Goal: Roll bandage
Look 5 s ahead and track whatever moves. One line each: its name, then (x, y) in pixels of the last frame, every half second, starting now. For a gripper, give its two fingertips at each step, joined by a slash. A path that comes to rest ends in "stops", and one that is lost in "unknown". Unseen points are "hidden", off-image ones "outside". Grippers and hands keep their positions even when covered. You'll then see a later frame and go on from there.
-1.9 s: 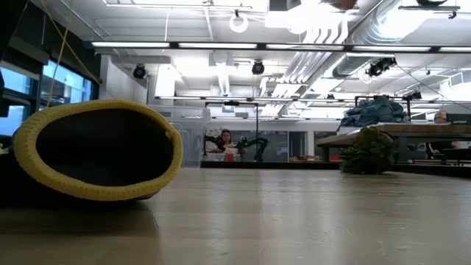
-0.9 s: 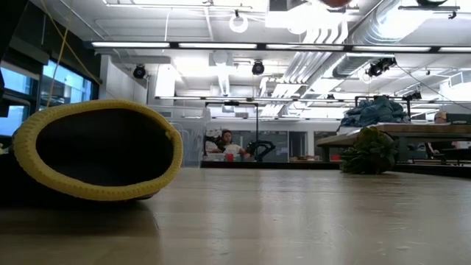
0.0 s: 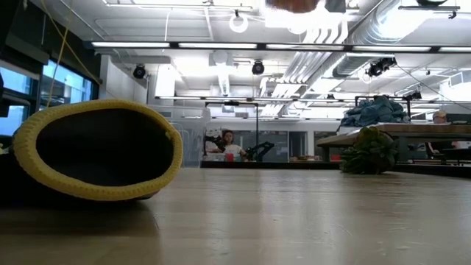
tan rolled bandage: (294, 0) (263, 22) (238, 0) (237, 0) (237, 0) hidden hidden hidden hidden hidden hidden
clear zip bag: (294, 0) (261, 13) (238, 0) (237, 0) (237, 0) hidden hidden hidden hidden hidden hidden

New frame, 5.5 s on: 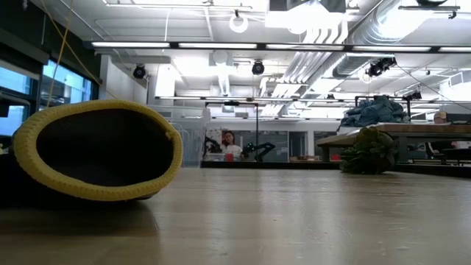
tan rolled bandage: hidden hidden hidden hidden hidden (205, 10) (212, 0) hidden hidden hidden hidden
clear zip bag: hidden hidden hidden hidden hidden (207, 8) (215, 0) hidden hidden hidden hidden
robot's right gripper: outside outside outside outside outside outside outside/(262, 7) outside outside outside outside

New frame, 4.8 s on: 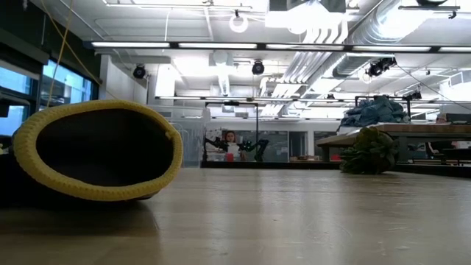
tan rolled bandage: hidden hidden hidden hidden hidden (191, 61) (188, 88) hidden hidden hidden hidden
clear zip bag: hidden hidden hidden hidden hidden (185, 53) (173, 93) (161, 125) (162, 135) (161, 135) (158, 131)
robot's left gripper: outside outside outside outside outside (157, 4)/(157, 4) (159, 55)/(159, 55) (146, 87)/(147, 87) (154, 82)/(163, 80) (156, 116)/(166, 113) (149, 120)/(149, 120)
robot's right gripper: outside outside outside outside outside (263, 13)/(263, 13) (263, 13)/(263, 13) (262, 8)/(262, 8) (248, 8)/(248, 8) outside outside

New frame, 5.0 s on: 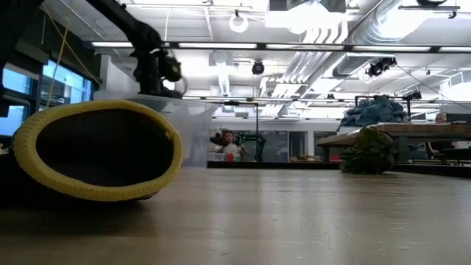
tan rolled bandage: hidden hidden (197, 156) (197, 156) (197, 156) (197, 156) (220, 155) (230, 156) (234, 157) stops
clear zip bag: (158, 131) (188, 127) (206, 125) (205, 125) (205, 125) (206, 125) (231, 125) (240, 126) (243, 126) stops
clear plastic bin: (154, 131) (172, 120) (183, 114) (183, 114) (183, 114) (183, 114) (216, 112) (228, 113) (232, 114) stops
robot's left gripper: (149, 120)/(149, 120) (210, 101)/(211, 101) (198, 5)/(198, 5) (111, 12)/(111, 12) (45, 69)/(45, 69) (95, 99)/(95, 99) (138, 97)/(138, 97) (142, 70)/(142, 70) outside (125, 46)/(125, 46) (118, 52)/(118, 52)
robot's right gripper: outside outside outside (341, 12)/(341, 12) (344, 77)/(344, 77) (313, 108)/(313, 108) (299, 106)/(299, 106) (326, 125)/(326, 125) (342, 62)/(342, 62) outside outside

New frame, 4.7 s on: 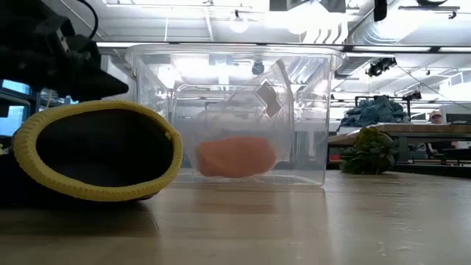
robot's left gripper: (122, 72)/(122, 72) (109, 79)/(109, 79) (104, 92)/(104, 92) (104, 92)/(104, 92) (104, 92)/(104, 92) (105, 91)/(105, 91) (107, 66)/(107, 66) (104, 27)/(104, 27) (108, 42)/(108, 42) stops
robot's right gripper: outside outside outside (382, 12)/(382, 12) (366, 86)/(366, 86) (367, 90)/(367, 90) (369, 55)/(369, 55) (369, 69)/(369, 69) stops

